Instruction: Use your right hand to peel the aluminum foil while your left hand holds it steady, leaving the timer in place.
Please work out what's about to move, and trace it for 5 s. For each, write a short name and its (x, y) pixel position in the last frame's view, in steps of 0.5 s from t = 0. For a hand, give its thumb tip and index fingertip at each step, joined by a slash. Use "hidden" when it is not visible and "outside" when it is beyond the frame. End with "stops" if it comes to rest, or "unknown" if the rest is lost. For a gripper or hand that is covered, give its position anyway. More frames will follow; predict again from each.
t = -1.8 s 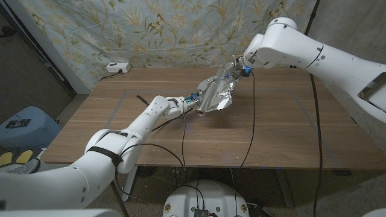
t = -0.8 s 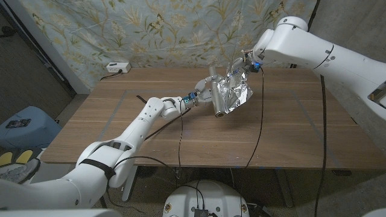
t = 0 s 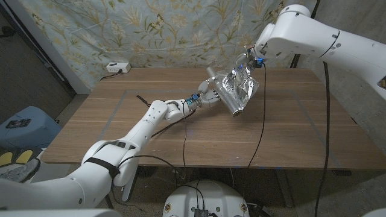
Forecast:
right robot hand: (241, 69)/(243, 74) (243, 69)/(246, 74) (246, 71)/(249, 75) (250, 73)/(253, 77) (253, 73)/(256, 77) (255, 72)/(258, 77) (258, 72)/(261, 76) (261, 72)/(265, 76) (263, 71)/(267, 75) (266, 71)/(270, 75) (269, 69)/(273, 74)

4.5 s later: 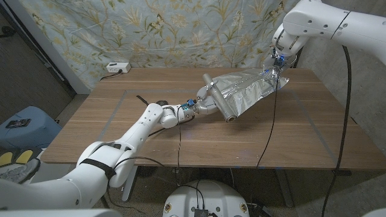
left robot hand: (214, 83)/(222, 91) (214, 83)/(222, 91) (213, 83)/(221, 91) (211, 83)/(218, 91) (209, 82)/(215, 91) (207, 82)/(213, 91) (205, 81)/(211, 90) stops
right robot hand: (266, 71)/(270, 75) (269, 69)/(273, 74) (271, 69)/(275, 73) (271, 68)/(275, 73) (272, 67)/(276, 71) (273, 65)/(277, 70) (275, 63)/(278, 67) (277, 61)/(280, 66) (280, 60)/(283, 64) stops

